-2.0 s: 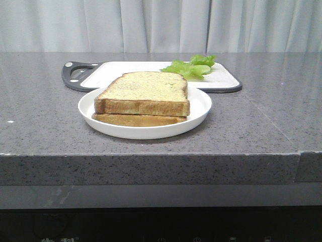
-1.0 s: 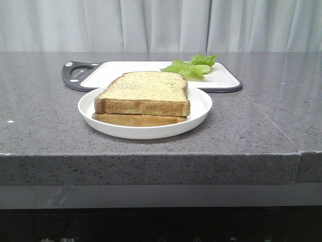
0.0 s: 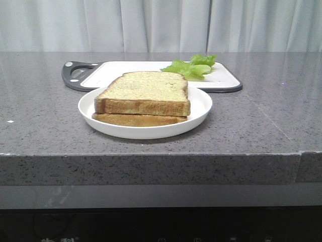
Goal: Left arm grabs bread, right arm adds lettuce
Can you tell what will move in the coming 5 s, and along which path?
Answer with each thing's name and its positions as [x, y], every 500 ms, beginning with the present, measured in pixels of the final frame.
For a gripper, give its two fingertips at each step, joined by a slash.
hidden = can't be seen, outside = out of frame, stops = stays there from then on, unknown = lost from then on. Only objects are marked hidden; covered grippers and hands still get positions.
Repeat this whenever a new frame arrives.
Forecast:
top bread slice: [144, 93] [144, 93] [144, 93] [144, 93] [144, 93] [144, 93] [144, 93] [144, 93] [142, 86] [97, 59] [53, 48]
robot's left gripper: outside outside outside outside outside [82, 53]/[108, 39] [117, 69]/[140, 54] [123, 76]/[136, 69] [128, 70]/[130, 69] outside outside

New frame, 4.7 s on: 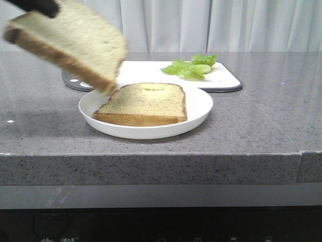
top bread slice: [70, 44] [42, 51] stops
green lettuce leaf: [190, 68] [190, 68] [190, 68] [190, 68] [190, 68] [190, 68] [182, 65] [185, 23] [145, 3] [140, 39] [145, 74]
robot's left gripper: outside outside stops
robot's right gripper: outside outside outside/[319, 8] [216, 25]/[235, 36] [198, 51]/[214, 60] [196, 52]/[211, 62] [197, 59]/[202, 62] [200, 24]/[202, 26] outside [167, 19]/[169, 22] [168, 65]/[170, 68]

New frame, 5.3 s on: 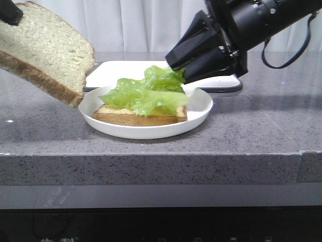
top bread slice: [41, 53] [41, 53] [41, 52] [79, 51] [118, 50] [140, 55] [141, 67] [141, 79] stops
green lettuce leaf: [148, 93] [148, 93] [148, 93] [148, 93] [148, 94] [148, 95] [148, 97] stops
robot's left gripper: [3, 0]/outside [3, 0]/outside outside outside outside [114, 12]/[115, 9] [118, 36]/[120, 34] [109, 49]/[122, 20] [28, 8]/outside outside outside
robot's right gripper: [169, 63]/[180, 78] outside/[255, 16] outside outside outside outside outside outside outside outside outside

